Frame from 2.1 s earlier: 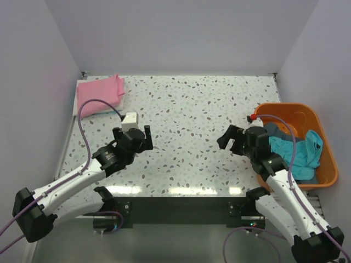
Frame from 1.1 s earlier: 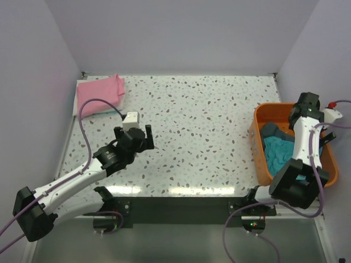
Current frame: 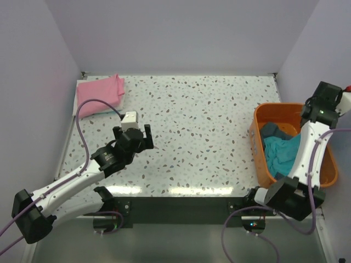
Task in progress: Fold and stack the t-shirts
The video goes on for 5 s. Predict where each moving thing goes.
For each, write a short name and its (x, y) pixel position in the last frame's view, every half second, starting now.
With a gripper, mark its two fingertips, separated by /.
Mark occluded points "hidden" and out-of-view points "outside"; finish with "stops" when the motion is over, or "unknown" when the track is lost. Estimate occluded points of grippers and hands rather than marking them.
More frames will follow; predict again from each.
turquoise t-shirt: (292, 153) (256, 99) (200, 100) (165, 123) (188, 141) (188, 141) (180, 138) (165, 130) (169, 119) (178, 127) (193, 140)
robot's left gripper: (130, 137)/(150, 136) (128, 137)/(148, 136) (125, 142)/(144, 138) (114, 150)/(133, 142) (118, 145)/(136, 137) (128, 145)/(139, 140) (134, 137)/(134, 137) (118, 102)/(118, 102) (73, 80)/(73, 80) (76, 82)/(76, 82) (116, 117)/(132, 107)
robot's right gripper: (320, 122)/(320, 122) (253, 34)/(253, 34) (126, 61)/(126, 61) (211, 107)/(221, 109) (207, 126)/(227, 127) (201, 154)/(220, 152) (204, 162)/(211, 161) (225, 134)/(225, 135) (249, 106)/(249, 106) (265, 65)/(265, 65) (198, 80)/(213, 78)

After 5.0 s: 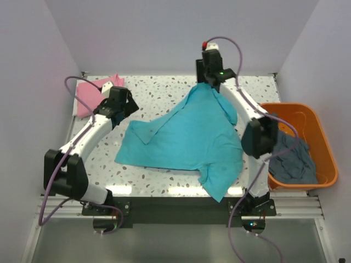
turquoise t-shirt: (193, 140) (195, 138) (195, 138) (195, 138) (195, 138) (195, 138) (195, 138) (194, 137) (194, 136) (187, 131) (175, 129)
robot's left gripper: (116, 117)/(132, 107) (118, 122)/(135, 113) (121, 154)/(139, 147) (116, 168)/(129, 160) (122, 161)/(127, 158) (127, 160)/(127, 160) (118, 155)/(118, 155) (116, 153)/(116, 153) (115, 152)/(115, 152) (113, 133)/(113, 133) (76, 85)/(76, 85)
robot's right gripper: (201, 77)/(214, 75) (199, 100)/(219, 98) (207, 157)/(225, 158) (208, 161)/(226, 164) (210, 163)/(228, 166) (211, 167)/(230, 169) (214, 182)/(233, 185) (219, 189)/(230, 191) (222, 188)/(226, 189) (221, 153)/(221, 153) (271, 82)/(271, 82)

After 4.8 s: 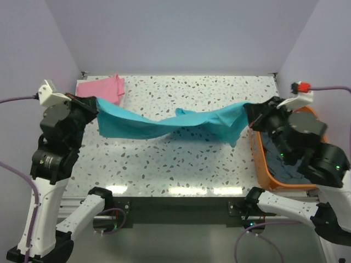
turquoise t-shirt: (173, 123) (180, 140) (180, 151) (178, 144) (178, 137) (179, 131) (181, 125) (175, 151) (180, 157) (187, 145) (188, 141)
robot's left gripper: (94, 97)/(94, 97) (50, 83)/(50, 83) (65, 89)/(65, 89) (120, 97)/(120, 97) (129, 91)/(129, 91) (125, 91)/(125, 91) (51, 72)/(51, 72) (18, 81)/(18, 81) (118, 108)/(118, 108) (132, 102)/(132, 102) (132, 102)/(132, 102)
robot's right gripper: (246, 103)/(246, 103) (322, 73)/(322, 73) (286, 74)/(286, 74) (225, 79)/(225, 79) (217, 80)/(217, 80) (223, 86)/(223, 86) (302, 96)/(302, 96) (327, 118)/(328, 118) (238, 94)/(238, 94) (219, 88)/(219, 88) (225, 90)/(225, 90)

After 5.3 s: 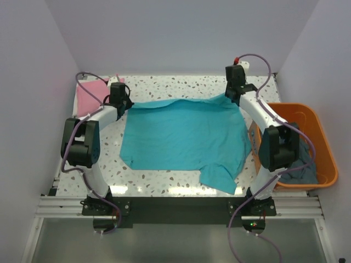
robot's left gripper: (129, 103)/(129, 103) (126, 114)/(126, 114) (121, 121)/(127, 118) (122, 115)/(138, 108) (130, 117)/(145, 111) (128, 111)/(143, 105) (129, 109)/(145, 103) (125, 132)/(143, 126) (123, 155)/(135, 151) (123, 156)/(127, 154) (123, 155)/(123, 155)
robot's right gripper: (234, 93)/(234, 93) (239, 111)/(239, 111) (237, 126)/(242, 127) (217, 111)/(235, 115) (212, 110)/(229, 113) (216, 104)/(231, 109) (213, 99)/(230, 103) (208, 119)/(227, 121) (217, 150)/(235, 154) (220, 156)/(239, 160) (216, 171)/(236, 174)

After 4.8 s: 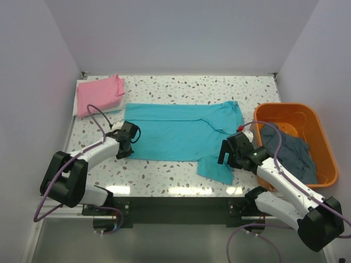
turquoise t-shirt: (188, 137) (188, 137) (187, 138) (186, 141) (184, 136) (182, 130) stops
robot's left gripper: (123, 155)/(123, 155) (122, 155)/(122, 155) (121, 156)/(121, 156) (119, 159)/(119, 159) (121, 147)/(121, 147) (119, 135)/(119, 135) (112, 129)/(127, 121) (113, 123)/(129, 114) (116, 134)/(132, 125) (116, 134)/(132, 125) (131, 128)/(148, 122)
robot's right gripper: (220, 161)/(239, 165) (216, 181)/(234, 184) (224, 180)/(224, 180) (228, 184)/(228, 184) (226, 150)/(226, 151) (223, 120)/(223, 120) (217, 107)/(219, 108) (205, 117)/(223, 120) (194, 122)/(209, 127) (182, 106)/(197, 112) (199, 120)/(216, 125)

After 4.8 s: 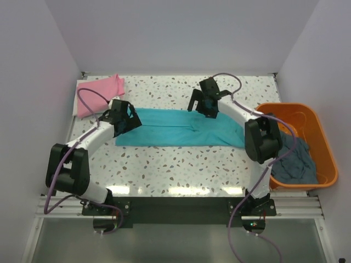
turquoise t-shirt: (182, 128) (181, 128) (177, 131) (173, 134) (172, 135) stops
robot's left gripper: (122, 131)/(139, 124) (137, 131)/(153, 126) (161, 162)/(176, 159) (178, 171)/(195, 169) (150, 162)/(170, 159) (138, 180)/(150, 177) (150, 178)/(150, 178) stops
robot's right gripper: (190, 110)/(206, 116) (203, 131)/(220, 134) (180, 102)/(194, 101) (166, 99)/(177, 96) (181, 95)/(198, 93) (198, 175)/(213, 172) (175, 193)/(184, 185) (177, 193)/(181, 190) (179, 188)/(179, 188) (169, 188)/(169, 188) (159, 194)/(172, 185)

